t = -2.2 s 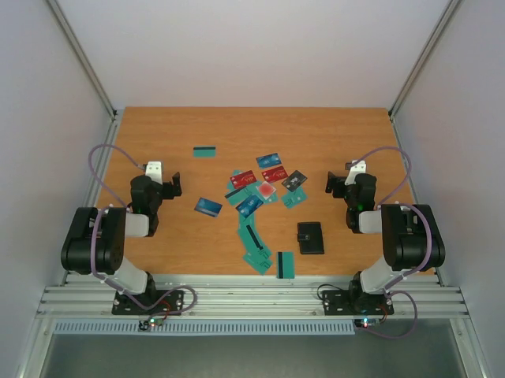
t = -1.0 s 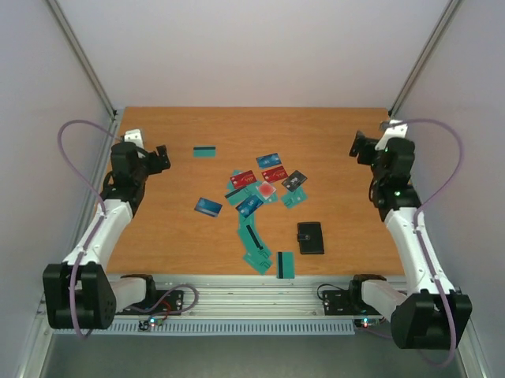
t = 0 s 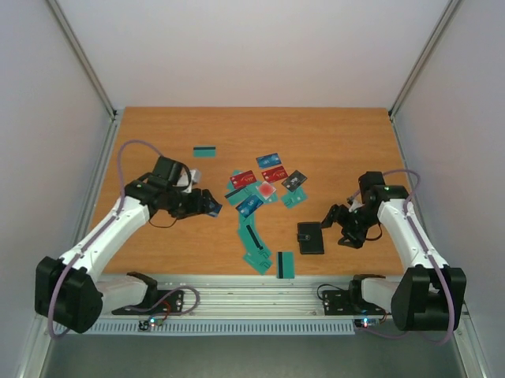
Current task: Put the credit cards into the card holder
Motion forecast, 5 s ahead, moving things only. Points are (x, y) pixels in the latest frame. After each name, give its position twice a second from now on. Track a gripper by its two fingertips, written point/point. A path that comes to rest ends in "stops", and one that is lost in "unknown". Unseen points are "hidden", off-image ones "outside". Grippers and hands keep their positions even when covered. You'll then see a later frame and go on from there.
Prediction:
black card holder: (310, 238) (310, 238) (307, 238) (295, 239) (295, 240) (294, 234) (287, 218) (276, 200) (270, 194) (271, 188) (273, 179)
robot's left gripper: (202, 210)/(219, 207) (239, 214)/(254, 214) (253, 215)/(267, 216) (252, 213)/(267, 213) (255, 211)/(269, 211) (260, 210)/(273, 210) (265, 205)/(282, 204) (248, 190)/(265, 190) (265, 186)/(273, 184) (272, 180)/(273, 180) (276, 171)/(277, 170)
robot's right gripper: (319, 231)/(338, 239) (317, 236)/(332, 242) (311, 239)/(325, 242) (295, 241)/(309, 243) (299, 238)/(307, 238) (300, 237)/(303, 237) (295, 210)/(297, 210) (284, 199)/(286, 199) (278, 191)/(279, 191) (275, 188)/(283, 187) (274, 184)/(279, 182)

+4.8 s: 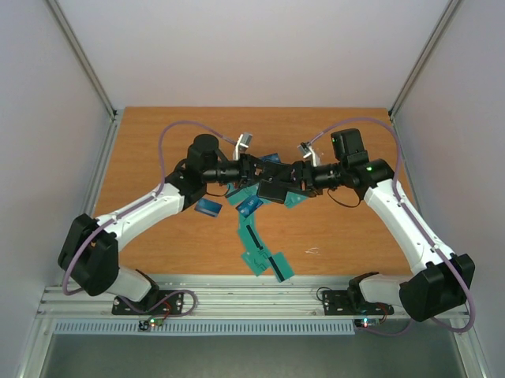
black card holder: (275, 183) (271, 172) (270, 168) (269, 170) (268, 178) (269, 180) (270, 180) (271, 179) (268, 173) (262, 162) (260, 155)
robot's left gripper: (276, 172)/(277, 171) (271, 162)/(271, 160) (268, 158)/(269, 154) (243, 158)/(261, 153) (252, 176)/(267, 180) (257, 177)/(271, 182) (254, 178)/(266, 183) (201, 184)/(215, 187) (212, 175)/(233, 177) (231, 166)/(246, 164) (225, 163)/(238, 161)
robot's right gripper: (275, 187)/(282, 184) (272, 181)/(273, 180) (272, 177)/(272, 177) (274, 179)/(275, 179) (271, 188)/(272, 187) (271, 191)/(273, 190) (271, 191)/(273, 190) (272, 191)/(274, 190) (272, 181)/(274, 180) (264, 173)/(265, 173) (264, 166)/(265, 166)

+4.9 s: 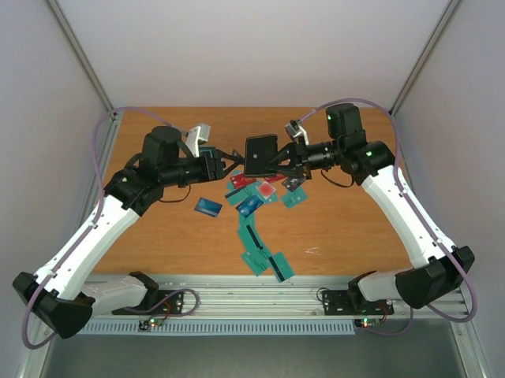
black card holder: (260, 156) (259, 148) (260, 145) (260, 144) (260, 144) (259, 142) (258, 140) (257, 142) (260, 157) (260, 185) (285, 200)
robot's left gripper: (225, 163)/(238, 161) (230, 161)/(241, 159) (233, 163)/(242, 159) (229, 161)/(239, 157) (234, 162)/(243, 157) (245, 161)/(251, 155) (249, 155)/(250, 149) (250, 149)/(250, 149) (250, 157)/(250, 157) (260, 185)/(260, 185) (270, 192)/(271, 192)
robot's right gripper: (265, 167)/(265, 167) (264, 160)/(264, 160) (264, 158)/(264, 158) (264, 159)/(264, 159) (264, 157)/(264, 157) (264, 155)/(264, 155) (262, 153)/(262, 153) (260, 154)/(260, 154) (268, 177)/(282, 176) (277, 187)/(293, 182) (301, 201)/(321, 197)

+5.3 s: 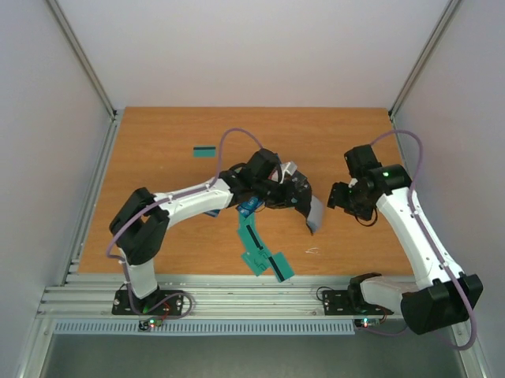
black card holder: (307, 207) (300, 221) stops
robot's left gripper: (303, 201)/(303, 201) (289, 224)/(290, 223) (273, 230)/(285, 227) (272, 228)/(280, 227) (271, 229)/(278, 229) (275, 229)/(281, 229) (274, 230)/(279, 230) (258, 229)/(265, 230) (228, 240)/(239, 243) (238, 248)/(246, 251) (264, 246)/(267, 247)
robot's right gripper: (330, 209)/(353, 208) (312, 219)/(338, 221) (302, 219)/(324, 221) (300, 221)/(319, 222) (299, 219)/(316, 219) (295, 216)/(312, 218) (279, 213)/(294, 214) (269, 213)/(285, 217) (270, 215)/(287, 217) (290, 228)/(308, 230) (297, 266)/(315, 271)

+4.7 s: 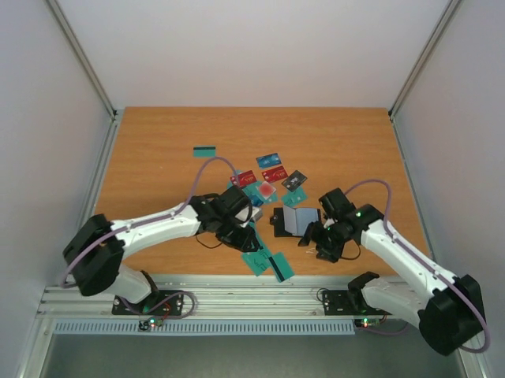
teal card with black stripe: (281, 267) (281, 267) (281, 267) (281, 267) (279, 266) (279, 265) (278, 259) (281, 242) (287, 211) (289, 147) (283, 112)
robot's left gripper: (252, 248)/(257, 250) (273, 246)/(275, 247) (274, 253)/(276, 254) (274, 258)/(277, 259) (276, 261)/(278, 262) (277, 262)/(279, 263) (277, 263)/(279, 264) (277, 242)/(280, 243) (251, 190)/(262, 190) (255, 137)/(262, 129) (266, 116)/(267, 112)
robot's right gripper: (298, 249)/(317, 253) (294, 270)/(310, 276) (284, 274)/(299, 279) (279, 275)/(291, 279) (279, 275)/(287, 278) (282, 274)/(287, 275) (282, 267)/(282, 267) (284, 256)/(284, 256) (291, 223)/(291, 223) (294, 144)/(294, 144) (284, 124)/(284, 124)

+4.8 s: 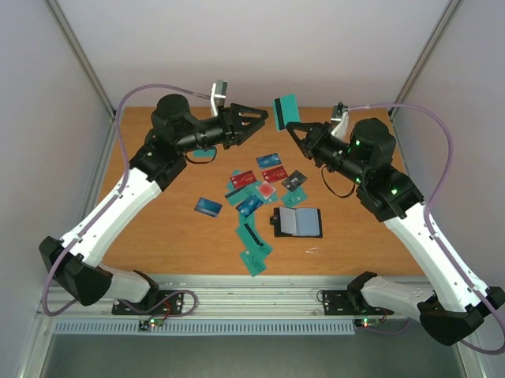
teal card with black stripe: (286, 113) (279, 111) (275, 113) (279, 143) (292, 202) (292, 221) (290, 226) (291, 224) (292, 223) (293, 221) (296, 219)
robot's left gripper: (264, 120)/(267, 114) (268, 117)/(270, 114) (268, 118)/(268, 118) (275, 139)/(275, 139) (288, 205)/(288, 205) (287, 226)/(287, 226) (287, 227)/(287, 227) (288, 224)/(288, 224) (287, 223)/(287, 223) (289, 220)/(289, 220) (292, 218)/(292, 218)
robot's right gripper: (288, 127)/(288, 127) (280, 126)/(280, 126) (277, 130)/(277, 130) (299, 148)/(316, 153) (321, 207)/(344, 212) (324, 210)/(340, 217) (317, 209)/(329, 216) (315, 218)/(325, 223) (314, 220)/(323, 226) stops

